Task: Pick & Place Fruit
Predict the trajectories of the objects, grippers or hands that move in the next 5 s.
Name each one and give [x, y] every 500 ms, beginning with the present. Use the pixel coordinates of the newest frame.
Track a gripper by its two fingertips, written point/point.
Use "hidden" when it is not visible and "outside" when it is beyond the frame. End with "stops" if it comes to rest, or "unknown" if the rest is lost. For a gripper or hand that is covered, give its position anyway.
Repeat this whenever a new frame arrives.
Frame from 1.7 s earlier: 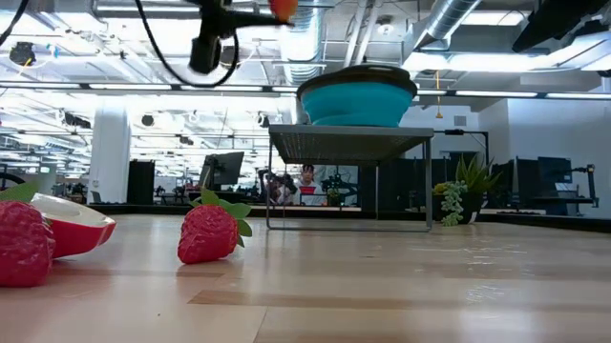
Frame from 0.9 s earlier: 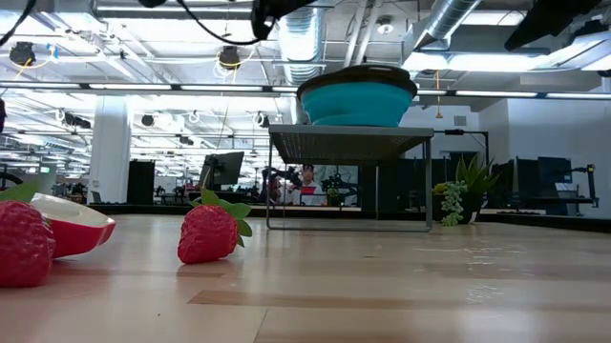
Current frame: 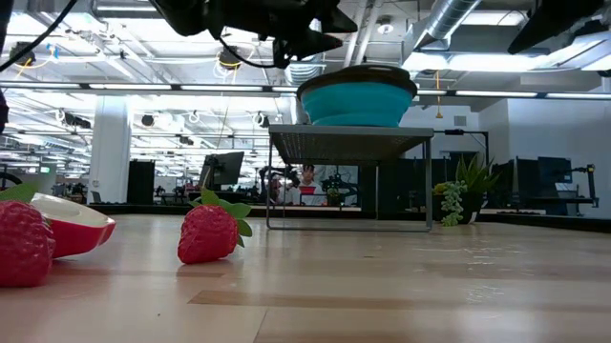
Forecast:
robot's left gripper: [343, 42]/[356, 28] [338, 43]/[355, 25] [339, 41]/[354, 24] [341, 27]/[355, 7] outside outside outside outside outside outside outside

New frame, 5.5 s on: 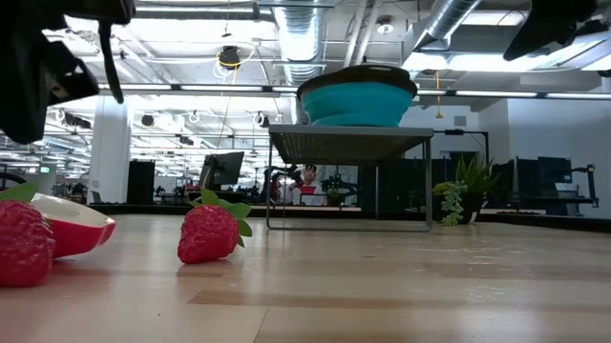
red apple half: [65, 225] [65, 225] [65, 225] [65, 225] [65, 225] [65, 225] [65, 225] [66, 225] [69, 226] [71, 227] [82, 224]
robot's left gripper: [32, 139]/[31, 139] [29, 141]/[28, 140] [19, 135]/[18, 134] [14, 142]/outside [59, 155]/outside [103, 161]/outside [94, 193]/outside [92, 216]/outside [107, 214]/outside [113, 223]/outside [139, 228]/[25, 217]

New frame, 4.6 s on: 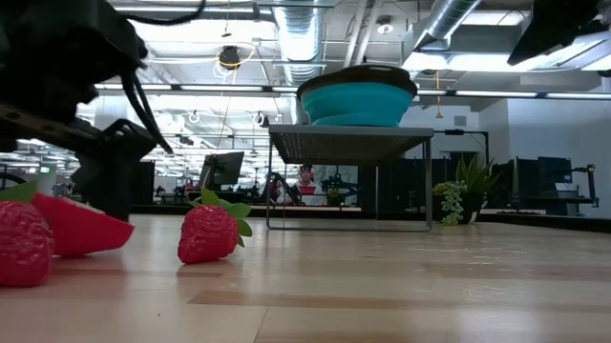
red apple half: [76, 225] [83, 224] [83, 223] [77, 224] [74, 225] [74, 225] [75, 224] [76, 223] [128, 169] [283, 25] [316, 10]
robot's left gripper: [121, 225]/outside [130, 237]/[4, 228] [132, 244]/outside [121, 243]/[21, 236] [121, 243]/[22, 236] [122, 243]/[22, 236] [123, 242]/[24, 234] [123, 241]/[23, 235] [174, 190]/[98, 173] [305, 51]/[299, 16] [329, 25]/[339, 10]

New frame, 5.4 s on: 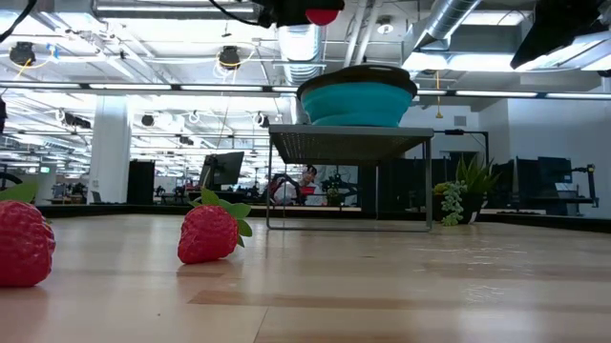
red apple half: [322, 8] [350, 28] [355, 50] hidden hidden hidden hidden hidden hidden hidden hidden
robot's left gripper: [326, 19]/[342, 7] [356, 34]/[373, 23] [359, 62]/[376, 55] [354, 67]/[375, 57] [354, 29]/[371, 13] outside outside outside [284, 25]/[284, 24] [269, 108]/[269, 108] [268, 109]/[269, 109]
robot's right gripper: [511, 68]/[511, 68] [510, 68]/[510, 68] [510, 68]/[510, 68] [511, 68]/[511, 68] [511, 68]/[511, 68] [512, 67]/[512, 67] [523, 45]/[523, 45] [516, 22]/[516, 22] [513, 27]/[513, 27] [510, 40]/[510, 40] [512, 39]/[512, 39]

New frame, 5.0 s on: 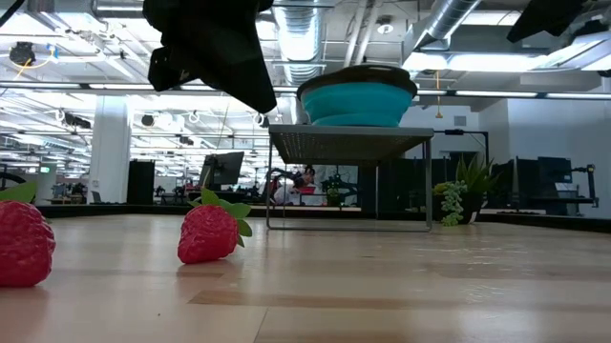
red toy strawberry: [212, 231] [212, 231] [212, 231] [212, 231] [212, 231] [213, 231] [214, 231] [216, 227] [226, 220] [287, 107] [307, 17]
robot's left gripper: [268, 109]/[269, 109] [243, 143]/[258, 131] [214, 173]/[246, 150] [220, 202]/[248, 177] [241, 210]/[264, 183] [244, 239]/[264, 216] [253, 232]/[262, 221] [255, 227]/[256, 227] [268, 217]/[268, 217] [315, 124]/[315, 124] outside

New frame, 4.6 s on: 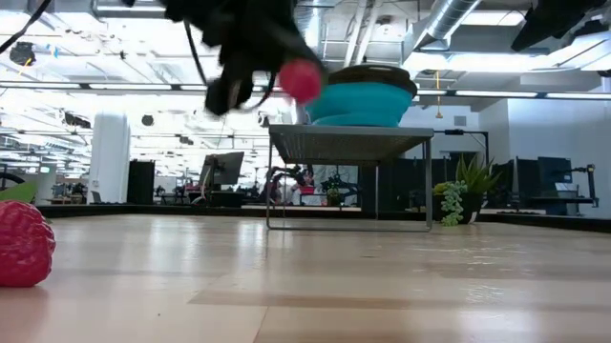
red toy strawberry: [302, 79] [308, 2] [314, 18] [325, 51] hidden hidden hidden hidden hidden hidden hidden
robot's left gripper: [325, 81]/[325, 81] outside [318, 10]/[318, 10] [339, 46]/[339, 46] [333, 58]/[334, 57] [329, 65]/[336, 58] [337, 56]/[344, 48] [348, 17]/[353, 8] outside outside outside
robot's right gripper: [515, 49]/[515, 49] [514, 49]/[514, 49] [505, 47]/[505, 47] [488, 60]/[488, 60] [487, 61]/[487, 61] [487, 61]/[487, 61] [487, 61]/[487, 61] [491, 60]/[491, 60] [495, 56]/[495, 56] [492, 53]/[492, 53] [491, 51]/[491, 51]

